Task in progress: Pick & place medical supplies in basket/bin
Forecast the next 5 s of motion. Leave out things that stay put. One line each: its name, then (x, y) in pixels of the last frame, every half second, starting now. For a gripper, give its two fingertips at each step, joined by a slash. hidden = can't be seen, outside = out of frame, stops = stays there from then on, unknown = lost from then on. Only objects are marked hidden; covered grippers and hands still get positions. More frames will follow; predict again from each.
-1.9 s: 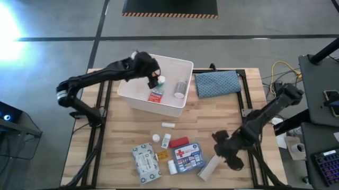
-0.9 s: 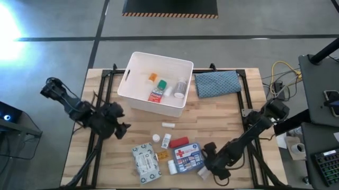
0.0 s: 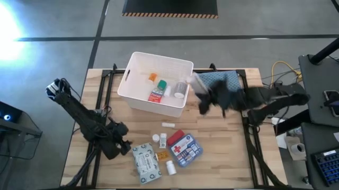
long white box: (198, 84) (164, 82) (167, 98) stops
patterned wipes pack: (146, 163) (146, 163) (146, 163) (147, 163) (148, 162) (155, 159) (158, 161) (150, 121) (141, 77) (140, 72) (142, 80)
white pill bottle: (171, 168) (175, 166) (175, 166) (175, 166) (175, 166) (181, 174) (184, 177) stops
red bandage roll: (175, 138) (175, 138) (175, 138) (175, 138) hidden hidden hidden hidden (180, 132) stops
amber pill bottle: (162, 155) (162, 155) (162, 155) (162, 155) (164, 155) (171, 164) (175, 166) stops
red and white bandage box: (155, 96) (156, 95) (141, 93) stops
robot's left gripper: (127, 136)/(132, 144) (124, 160)/(131, 165) (134, 164)/(142, 167) (135, 167)/(142, 169) (140, 164)/(145, 164) (149, 156)/(154, 157) (157, 161)/(162, 163) (154, 156)/(157, 158) (132, 78)/(135, 80) (141, 62)/(144, 62) (137, 102)/(139, 107)
robot's right gripper: (196, 92)/(199, 90) (167, 79)/(171, 75) (181, 99)/(184, 89) (173, 134)/(178, 127) (162, 152)/(167, 147) (158, 161)/(163, 155) (159, 161)/(164, 155) (157, 148)/(160, 140) (187, 100)/(191, 90) (196, 118)/(201, 109) (210, 150)/(211, 138)

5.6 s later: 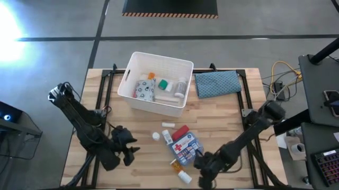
white pill bottle: (184, 177) (184, 168) (184, 159) (183, 150) (175, 133) (167, 116) (161, 102) stops
small round white bottle: (156, 136) (156, 136) (156, 136) (156, 136) (156, 136) (156, 136) (156, 136) (156, 134) (157, 131) (157, 130) (155, 124)
robot's left gripper: (137, 142)/(140, 149) (136, 147)/(139, 154) (134, 149)/(136, 156) (137, 147)/(139, 154) (143, 144)/(146, 149) (147, 143)/(153, 149) (148, 141)/(154, 149) (150, 136)/(155, 144) (155, 129)/(161, 137) (157, 125)/(162, 132) (161, 130)/(163, 134)
robot's right gripper: (199, 184)/(201, 172) (183, 184)/(190, 174) (183, 181)/(188, 175) (180, 153)/(184, 149) (171, 80)/(177, 76) (184, 93)/(190, 80) (203, 108)/(209, 93) (205, 107)/(212, 94) (199, 102)/(207, 90) stops

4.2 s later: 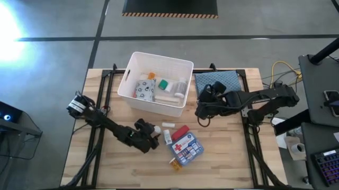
small round white bottle: (157, 130) (157, 130) (154, 118) (158, 91) (155, 101) stops
white labelled medicine bottle: (167, 137) (167, 137) (167, 137) (167, 137) (167, 137) (167, 137) (167, 137) (158, 115) (150, 94) (151, 65) (157, 85)
robot's left gripper: (156, 127)/(161, 134) (158, 127)/(161, 132) (158, 122)/(161, 127) (154, 68)/(161, 75) (146, 103)/(154, 108) (160, 135)/(168, 134) (164, 139)/(173, 140) (159, 139)/(166, 139) (158, 110)/(162, 112) (147, 65)/(154, 69) (155, 95)/(159, 104)
robot's right gripper: (197, 101)/(205, 90) (197, 102)/(205, 91) (197, 100)/(205, 88) (196, 98)/(204, 88) (202, 114)/(210, 105) (201, 108)/(211, 101) (207, 112)/(216, 105) (208, 113)/(217, 105) (208, 113)/(217, 104) (207, 113)/(214, 104) (209, 119)/(216, 111)

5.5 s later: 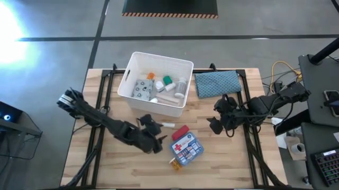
thin white gauze roll: (168, 125) hidden hidden (170, 124) (173, 126) (174, 119) (173, 107) (173, 95) (173, 90) stops
robot's left gripper: (164, 126)/(167, 134) (173, 122)/(174, 131) (168, 122)/(168, 130) (167, 124)/(168, 129) (169, 133)/(170, 135) (169, 90)/(170, 93) (162, 77)/(169, 86) (159, 108)/(166, 117) (143, 127)/(151, 132) (139, 131)/(148, 135) (137, 130)/(146, 135)
robot's right gripper: (207, 119)/(213, 110) (208, 120)/(213, 112) (208, 118)/(214, 110) (207, 117)/(214, 109) (207, 116)/(214, 108) (206, 115)/(212, 106) (203, 119)/(209, 109) (193, 134)/(192, 123) (185, 135)/(182, 127) (181, 138)/(178, 131) (174, 137)/(171, 129)

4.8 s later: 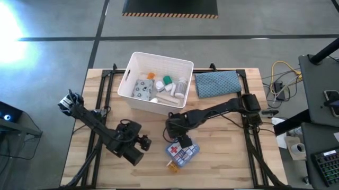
red bandage roll: hidden (180, 133) (177, 131) (173, 128) (171, 114) (172, 70) (172, 72) (177, 74) stops
robot's left gripper: (138, 131)/(147, 136) (134, 128)/(143, 133) (132, 127)/(141, 131) (132, 126)/(141, 131) (133, 127)/(142, 131) (133, 127)/(142, 132) (152, 146)/(153, 157) (166, 162)/(162, 173) (172, 163)/(168, 173) (173, 165)/(168, 175) (175, 169)/(169, 178)
robot's right gripper: (177, 139)/(174, 132) (176, 134)/(174, 127) (179, 136)/(177, 129) (183, 137)/(182, 130) (169, 122)/(169, 119) (171, 73)/(176, 66) (183, 97)/(185, 83) (199, 117)/(202, 105) (207, 123)/(212, 111) stops

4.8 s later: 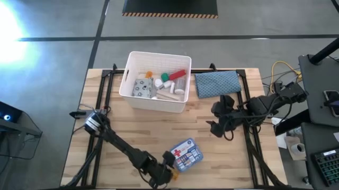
amber pill bottle: (173, 174) (174, 171) (163, 162) hidden hidden hidden hidden hidden hidden (160, 62) (161, 73)
robot's left gripper: (174, 169)/(168, 179) (174, 166)/(170, 174) (162, 158)/(159, 165) (152, 115)/(153, 121) (160, 132)/(159, 139) (163, 149)/(159, 157) (163, 149)/(159, 157) (158, 141)/(156, 146) (162, 84)/(162, 90) (154, 57)/(158, 66) (157, 101)/(160, 111)
robot's right gripper: (207, 121)/(211, 110) (207, 121)/(212, 110) (207, 120)/(212, 109) (208, 110)/(215, 99) (210, 107)/(217, 97) (210, 110)/(217, 99) (211, 109)/(218, 99) (212, 109)/(219, 99) (211, 104)/(219, 94) (208, 113)/(215, 104) (207, 125)/(213, 116)

